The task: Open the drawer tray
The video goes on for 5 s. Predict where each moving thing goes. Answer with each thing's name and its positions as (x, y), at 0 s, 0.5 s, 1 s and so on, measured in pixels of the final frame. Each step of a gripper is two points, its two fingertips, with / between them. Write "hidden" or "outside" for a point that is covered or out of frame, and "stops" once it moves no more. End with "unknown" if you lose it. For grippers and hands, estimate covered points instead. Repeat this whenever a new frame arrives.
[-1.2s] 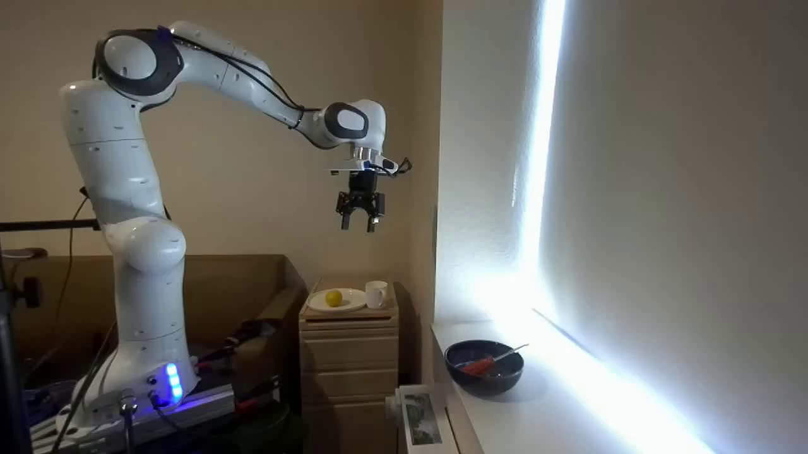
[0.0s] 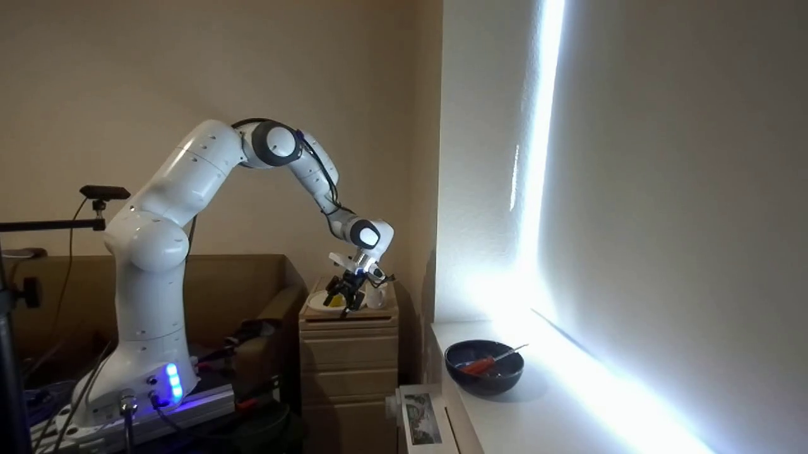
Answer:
black robot gripper: (326, 304)/(343, 315) (332, 308)/(348, 320) (343, 311)/(355, 327) (349, 312)/(358, 328) (354, 313)/(361, 330) (359, 314)/(364, 332) (359, 315)/(364, 332) (360, 316)/(364, 333) (362, 320)/(364, 332) (363, 323)/(364, 329) (365, 327)/(366, 333)

